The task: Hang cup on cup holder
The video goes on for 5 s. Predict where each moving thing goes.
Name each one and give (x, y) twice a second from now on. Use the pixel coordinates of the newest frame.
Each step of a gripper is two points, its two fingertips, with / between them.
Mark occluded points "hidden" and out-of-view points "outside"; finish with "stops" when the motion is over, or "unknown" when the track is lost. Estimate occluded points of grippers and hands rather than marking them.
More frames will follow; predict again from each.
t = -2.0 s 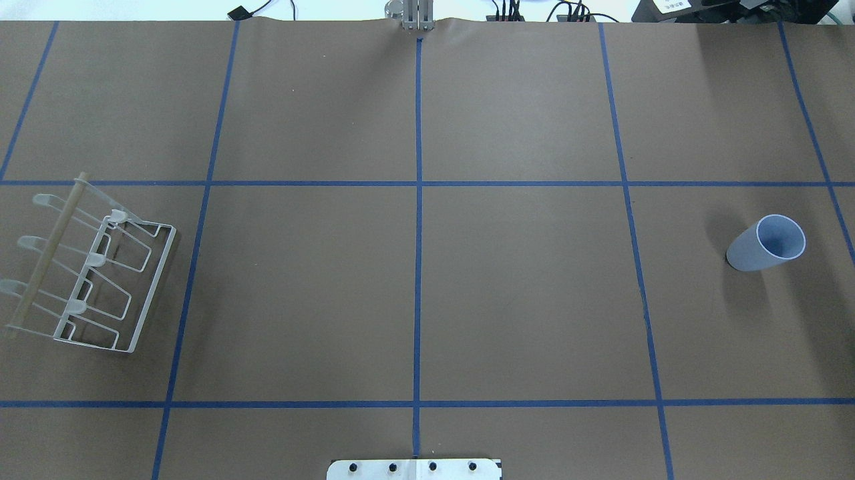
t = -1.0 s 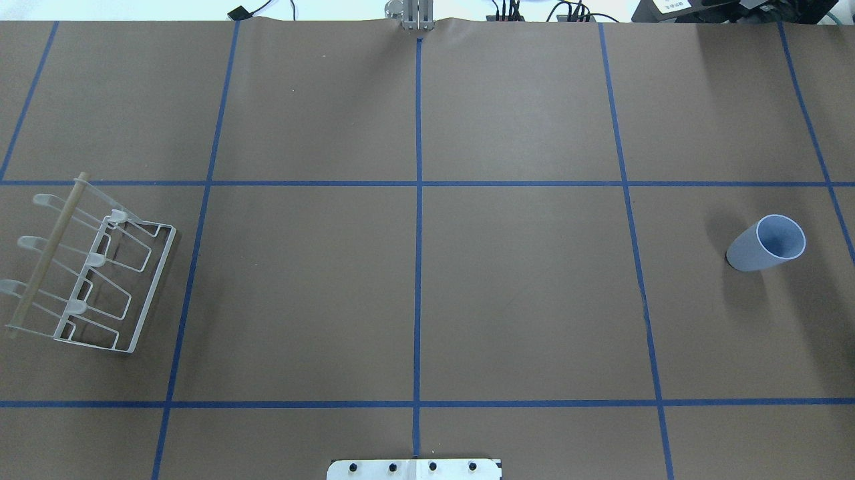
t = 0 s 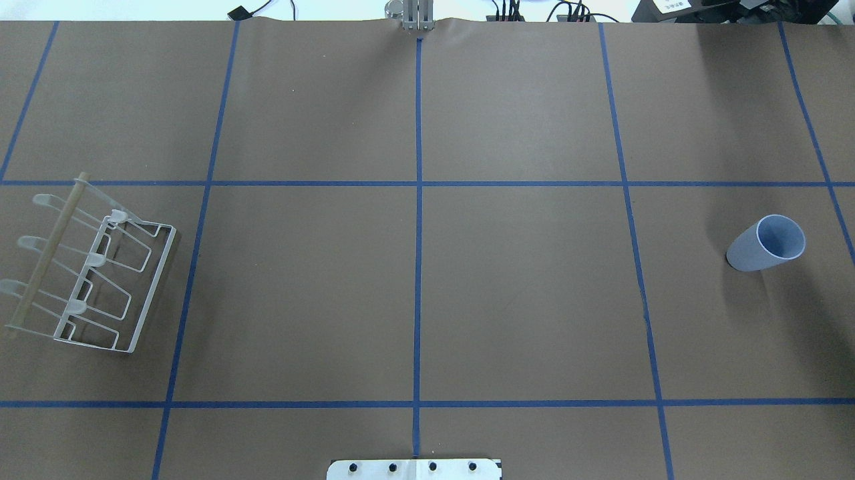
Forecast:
light blue cup: (765, 244) (765, 244) (765, 244) (765, 244) (765, 244) (750, 234) (706, 186) (657, 126) (612, 105) (572, 127) (512, 138)
robot's left gripper: outside outside outside outside outside outside outside outside (13, 32)/(46, 16) (139, 51)/(154, 8) (251, 90)/(258, 29)
robot's right gripper: outside (821, 196)/(853, 170) (795, 214)/(823, 188) (775, 230)/(799, 204) (771, 231)/(781, 220) (763, 220)/(765, 219) (719, 172)/(721, 171) (680, 123)/(682, 123) (638, 111)/(640, 113) (597, 141)/(598, 142) (542, 162)/(543, 163)

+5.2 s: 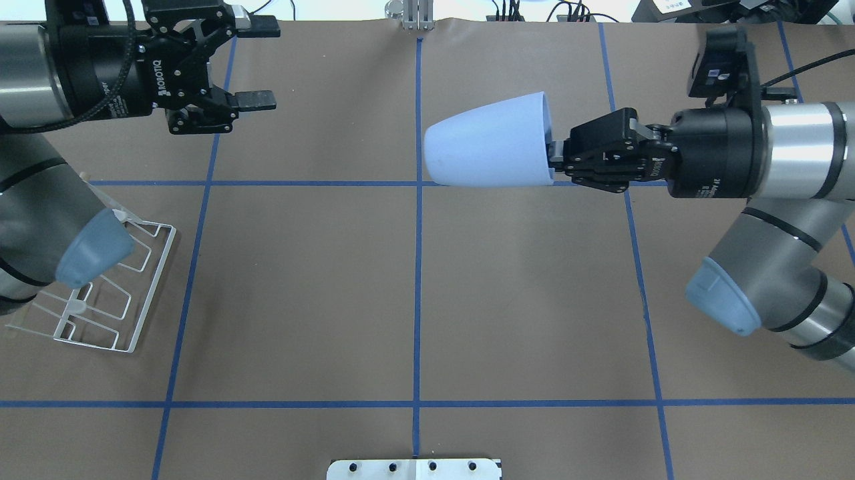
light blue cup: (492, 141) (434, 140) (414, 141) (410, 137) (411, 139) (411, 140) (411, 142) (397, 126) (369, 90) (341, 55) (267, 52)
robot's left gripper: (274, 96)/(278, 30) (317, 101)/(314, 22) (342, 136)/(338, 53) (361, 162)/(358, 78) (367, 173)/(364, 87) (372, 173)/(371, 95) (375, 167)/(374, 104) (373, 161)/(372, 99) (346, 111)/(344, 48) (301, 67)/(310, 18) (225, 46)/(251, 16)
robot's right gripper: (522, 158)/(522, 160) (464, 163)/(465, 165) (447, 158)/(447, 160) (446, 158)/(446, 160) (447, 159)/(447, 162) (447, 160)/(448, 162) (453, 141)/(455, 166) (478, 131)/(479, 174) (534, 119)/(535, 160) (614, 58)/(632, 93) (691, 59)/(730, 73)

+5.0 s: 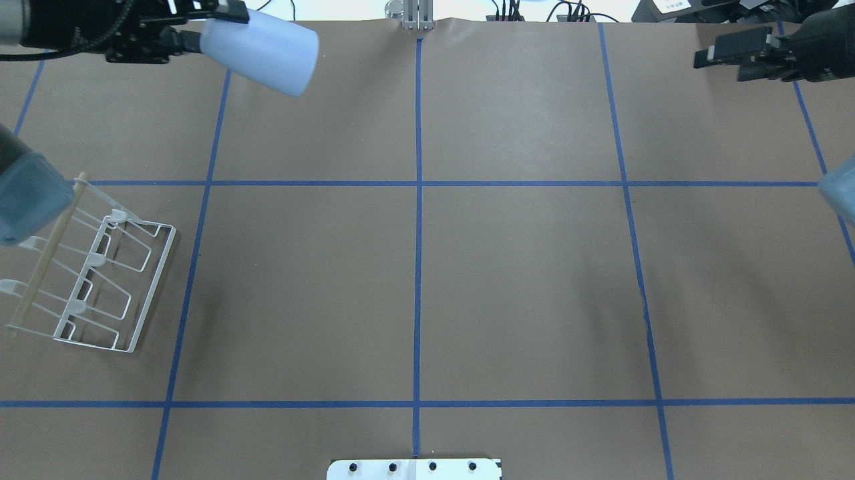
light blue cup: (262, 52) (171, 51) (93, 92) (64, 139) (77, 166) (86, 182) (96, 195) (103, 206) (110, 215) (114, 221) (140, 229)
robot's left gripper: (218, 43)/(245, 15) (117, 21)/(159, 13) (41, 58)/(91, 66) (14, 101)/(63, 116) (39, 131)/(86, 146) (51, 150)/(96, 166) (62, 161)/(106, 177) (70, 170)/(114, 186) (82, 181)/(123, 196) (86, 188)/(128, 203) (73, 178)/(131, 200)
robot's right gripper: (697, 61)/(738, 72) (790, 82)/(843, 68) (848, 128)/outside (854, 149)/outside (852, 149)/outside (850, 150)/outside (848, 150)/outside stops

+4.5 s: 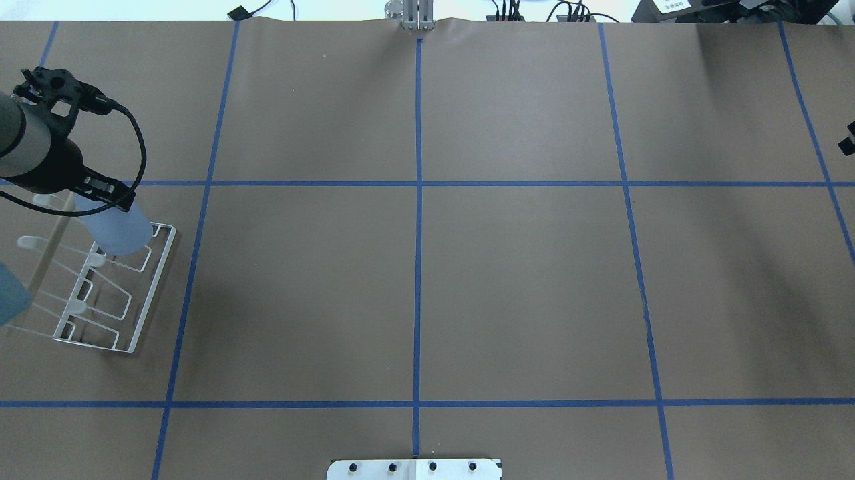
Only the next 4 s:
light blue cup: (114, 221) (139, 229) stops
robot's left gripper: (86, 188)/(128, 203) (74, 179)/(131, 200) (11, 153)/(75, 173) outside outside outside outside stops
robot's right gripper: (844, 150)/outside (844, 149)/outside (848, 154)/outside outside outside outside stops

